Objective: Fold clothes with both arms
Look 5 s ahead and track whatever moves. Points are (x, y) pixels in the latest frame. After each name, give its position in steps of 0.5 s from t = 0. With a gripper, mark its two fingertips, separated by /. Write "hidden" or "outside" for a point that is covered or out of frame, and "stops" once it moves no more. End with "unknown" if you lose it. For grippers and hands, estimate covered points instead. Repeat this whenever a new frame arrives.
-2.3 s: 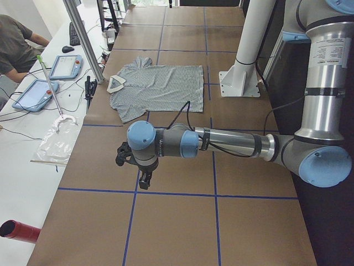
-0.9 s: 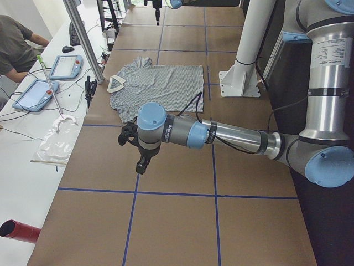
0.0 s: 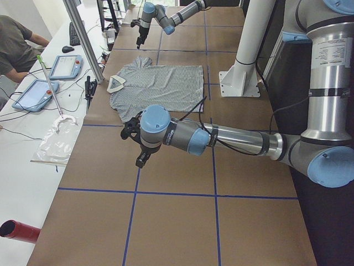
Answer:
robot's left gripper: (143, 163)/(154, 146) (142, 162)/(153, 145) (142, 162)/(153, 145) (142, 162)/(154, 145) (142, 161)/(153, 144) (142, 161)/(153, 144) (142, 161)/(154, 144) (142, 160)/(154, 144) (140, 155)/(151, 139) (133, 138)/(140, 122) (129, 123)/(133, 111)
robot's right gripper: (139, 50)/(143, 46) (139, 57)/(143, 53) (139, 60)/(142, 56) (140, 59)/(141, 58) (139, 59)/(139, 59) (139, 65)/(139, 65) (137, 73)/(137, 72) (135, 75)/(135, 74) (133, 76)/(135, 72) (135, 69)/(139, 64) (143, 61)/(147, 57)

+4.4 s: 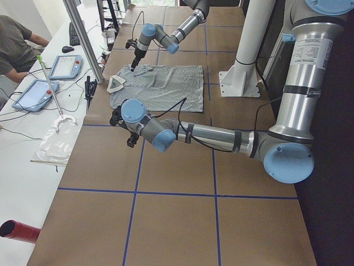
robot's left gripper: (135, 142)/(143, 126) (130, 125)/(134, 112) (125, 121)/(129, 111) (124, 123)/(127, 116) (123, 124)/(126, 119) (123, 124)/(125, 119) (124, 121)/(124, 121) (125, 108)/(125, 108) (133, 95)/(133, 95) stops
robot's right gripper: (133, 72)/(137, 66) (141, 62)/(145, 58) (147, 58)/(150, 54) stops

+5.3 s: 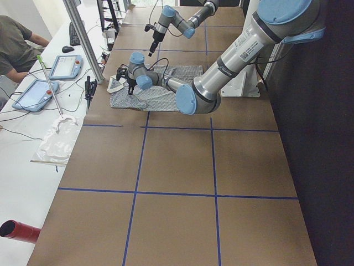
robot's left gripper: (131, 95)/(131, 94) (138, 90)/(141, 82) (147, 88)/(150, 79) (148, 88)/(151, 79) (149, 89)/(151, 79) (149, 89)/(151, 80) (161, 92)/(161, 82) (190, 108)/(188, 100) (201, 112)/(199, 105) (203, 111)/(202, 107) (207, 101)/(207, 101)
robot's right gripper: (150, 57)/(153, 54) (165, 60)/(168, 57) (189, 67)/(194, 63) (197, 68)/(203, 64) (199, 68)/(203, 66) (201, 68)/(202, 68) (202, 65)/(202, 65) (203, 62)/(203, 61) stops

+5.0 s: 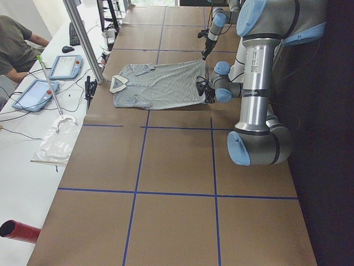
striped polo shirt: (160, 85) (161, 86) (162, 86) (157, 86) (152, 85) stops
robot's left gripper: (206, 102)/(206, 102) (218, 91)/(218, 91) (198, 86)/(197, 86) (158, 89)/(158, 89) (139, 100)/(139, 99) (135, 103)/(135, 103) (133, 104)/(133, 104) (133, 104)/(133, 104) (133, 105)/(133, 102) (132, 103)/(132, 98) (133, 103)/(133, 98)
robot's right gripper: (204, 61)/(204, 61) (210, 55)/(210, 55) (191, 55)/(191, 55) (163, 55)/(163, 55) (145, 58)/(145, 58) (138, 60)/(138, 60) (137, 61)/(137, 61) (137, 62)/(137, 62) (136, 62)/(138, 61) (141, 60)/(146, 57) (145, 59)/(152, 56)

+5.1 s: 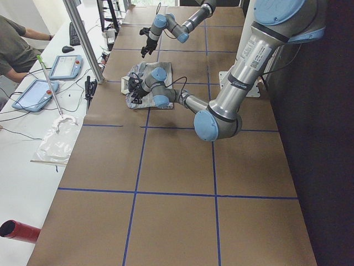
striped polo shirt: (149, 85) (149, 85) (149, 85) (149, 85) (149, 85) (149, 85) (153, 84) (168, 78) (183, 73) (194, 69) (194, 69)
robot's left gripper: (133, 103)/(133, 98) (133, 104)/(133, 99) (133, 104)/(134, 99) (133, 103)/(133, 97) (134, 101)/(134, 96) (134, 101)/(134, 95) (134, 100)/(134, 95) (134, 98)/(134, 92) (135, 92)/(135, 87) (145, 87)/(145, 81) (171, 84)/(169, 77)
robot's right gripper: (144, 59)/(150, 56) (134, 60)/(140, 57) (154, 62)/(160, 60) (165, 64)/(171, 61) (166, 65)/(171, 62) (166, 65)/(171, 63) (169, 64)/(169, 64) (181, 58)/(181, 58) (211, 47)/(211, 47) (221, 47)/(223, 45) (195, 44)/(202, 41)

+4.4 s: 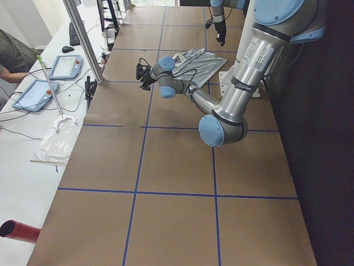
striped polo shirt: (194, 69) (194, 69) (194, 69) (194, 69) (194, 69) (194, 69) (194, 69) (192, 71) (189, 73) (176, 81) (165, 87)
robot's left gripper: (141, 88)/(141, 82) (163, 83)/(162, 76) (190, 88)/(187, 81) (197, 94)/(194, 87) (195, 95)/(193, 88) (194, 96)/(192, 91) (194, 96)/(193, 93) (194, 92)/(194, 92) (180, 91)/(180, 91) (143, 90)/(143, 90) (121, 99)/(121, 99)
robot's right gripper: (222, 47)/(223, 46) (203, 45)/(209, 41) (178, 41)/(185, 38) (172, 39)/(179, 37) stops

